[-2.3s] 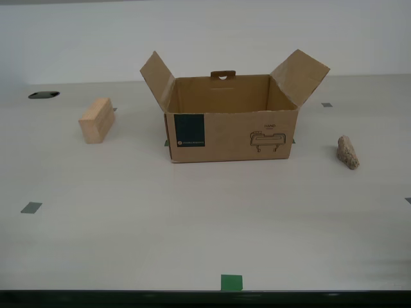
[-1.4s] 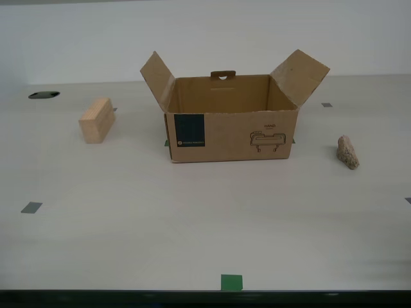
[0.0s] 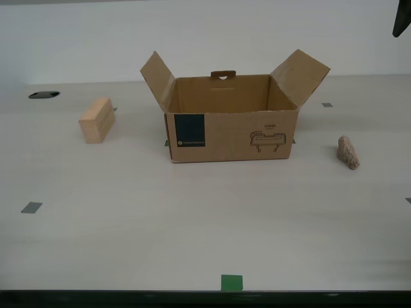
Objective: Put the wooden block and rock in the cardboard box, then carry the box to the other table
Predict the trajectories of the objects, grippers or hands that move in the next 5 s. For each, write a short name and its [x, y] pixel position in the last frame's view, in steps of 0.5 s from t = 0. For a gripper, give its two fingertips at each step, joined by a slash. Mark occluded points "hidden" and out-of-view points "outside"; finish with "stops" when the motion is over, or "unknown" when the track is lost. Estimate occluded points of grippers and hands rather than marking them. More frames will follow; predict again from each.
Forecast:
left gripper: outside outside outside outside outside [40, 56]/[79, 54] [60, 74]/[94, 71] [74, 83]/[106, 81] [78, 96]/[109, 94] [80, 103]/[110, 101] [82, 108]/[111, 106]
right gripper: [395, 37]/[410, 37] [377, 67]/[405, 67] [359, 98]/[398, 97] [340, 126]/[381, 123] [331, 138]/[371, 134] [334, 142]/[373, 136] [334, 142]/[374, 137] [333, 142]/[373, 137] [333, 142]/[372, 137] [330, 139]/[369, 134] [327, 136]/[365, 132]

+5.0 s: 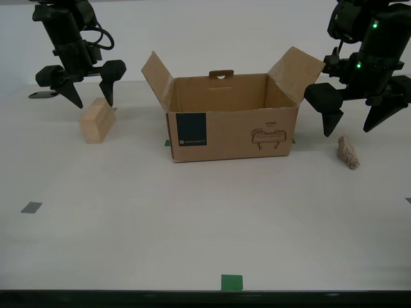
left gripper: [82, 108]/[111, 106] [82, 108]/[111, 106] [82, 108]/[111, 106] [82, 108]/[111, 106] [82, 108]/[111, 107] [81, 111]/[110, 110] [83, 121]/[114, 122] [83, 124]/[115, 126] [83, 124]/[114, 126] [83, 121]/[112, 124] [83, 117]/[110, 122]
right gripper: [327, 136]/[365, 132] [328, 143]/[365, 138] [329, 150]/[364, 145] [328, 146]/[364, 141] [326, 160]/[362, 156] [325, 158]/[360, 154] [324, 157]/[360, 154] [326, 157]/[357, 154] [329, 157]/[355, 154] [332, 158]/[355, 154] [336, 159]/[356, 154]

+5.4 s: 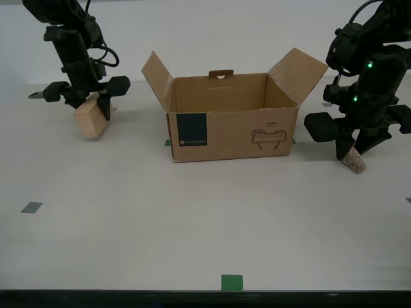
wooden block: [94, 116] [89, 98] [84, 77] [74, 39] [88, 14] [132, 7] [172, 2] [185, 17] [194, 31] [197, 37] [199, 42]
speckled brown rock: [352, 158] [354, 136] [369, 111] [378, 81] [385, 70] hidden hidden [329, 16] [319, 25] [295, 47] [279, 61]
left gripper: [83, 114]/[109, 120] [79, 96]/[105, 104] [73, 74]/[101, 83] [63, 35]/[94, 44] [58, 12]/[92, 21] outside outside [182, 21]/[211, 24] [186, 28]/[214, 30] [189, 33]/[218, 35] [192, 37]/[220, 38]
right gripper: [339, 160]/[356, 155] [340, 137]/[358, 133] [354, 112]/[374, 107] [363, 81]/[384, 77] [368, 69]/[390, 65] outside outside [313, 8]/[334, 12] [305, 17]/[324, 22] [282, 40]/[300, 44] [267, 53]/[283, 58]

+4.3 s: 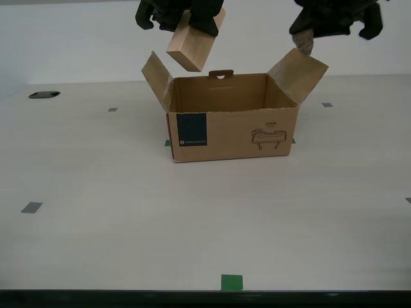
wooden block: [196, 38] [200, 37] [198, 52] [199, 52] [200, 51] [204, 84] [223, 115] [233, 126] [230, 126] stops
speckled brown rock: [303, 39] [280, 60] [277, 61] [277, 62] [276, 62] hidden hidden hidden hidden hidden hidden
left gripper: [188, 33]/[217, 36] [192, 32]/[220, 33] [191, 47]/[218, 47] [192, 47]/[219, 47] [193, 47]/[220, 46] [201, 47]/[222, 45] [202, 48]/[224, 45] [198, 39]/[220, 32] [194, 19]/[217, 7] [179, 18]/[202, 6] [139, 6]/[163, 2]
right gripper: [290, 33]/[308, 37] [268, 53]/[284, 58] [265, 53]/[283, 58] [265, 53]/[282, 58] [264, 54]/[281, 59] [259, 52]/[280, 60] [256, 50]/[281, 61] [259, 11]/[284, 25] outside outside outside

